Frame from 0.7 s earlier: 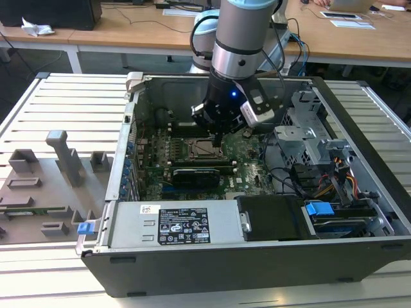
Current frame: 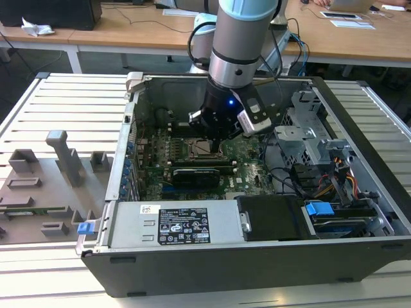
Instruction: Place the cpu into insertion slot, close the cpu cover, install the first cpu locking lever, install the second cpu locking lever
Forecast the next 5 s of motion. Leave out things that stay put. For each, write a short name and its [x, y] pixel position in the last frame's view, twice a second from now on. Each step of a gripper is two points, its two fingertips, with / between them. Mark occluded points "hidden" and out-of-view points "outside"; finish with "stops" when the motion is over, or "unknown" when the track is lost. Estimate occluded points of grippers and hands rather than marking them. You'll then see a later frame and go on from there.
gripper: [215, 151]/[214, 151] [211, 149]/[211, 149] [210, 153]/[210, 153] [204, 157]/[204, 157] [202, 158]/[202, 158] [196, 159]/[196, 159] [191, 160]/[191, 160] [189, 161]/[188, 161] stops

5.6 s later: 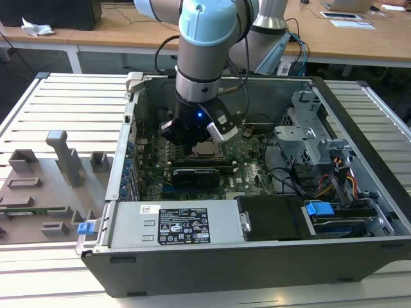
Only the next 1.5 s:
gripper: [188, 152]/[188, 152] [197, 148]/[197, 148] [206, 148]/[206, 148] [208, 147]/[208, 147]

